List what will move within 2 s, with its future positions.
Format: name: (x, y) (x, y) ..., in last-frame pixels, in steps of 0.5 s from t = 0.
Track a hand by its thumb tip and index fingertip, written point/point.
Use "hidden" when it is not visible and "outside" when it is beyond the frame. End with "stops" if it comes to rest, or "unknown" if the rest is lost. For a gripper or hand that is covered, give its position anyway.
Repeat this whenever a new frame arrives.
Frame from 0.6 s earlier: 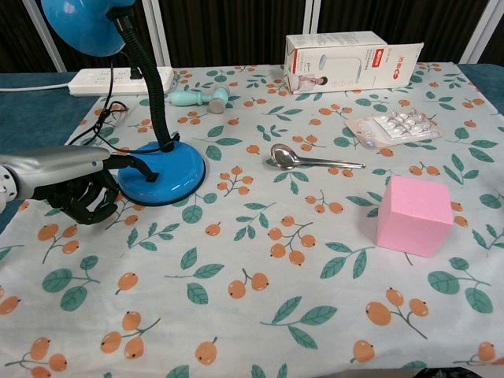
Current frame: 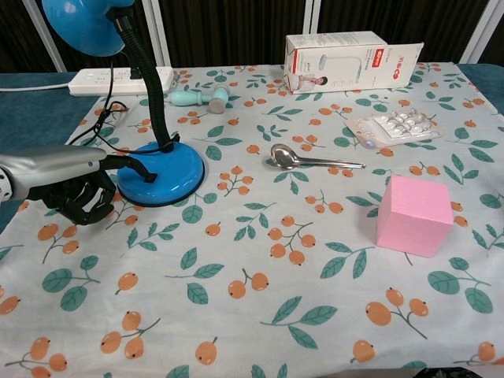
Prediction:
left robot hand: (112, 207)/(150, 179) (111, 209)/(150, 179) (111, 204)/(148, 176) (113, 195)/(145, 169) outside

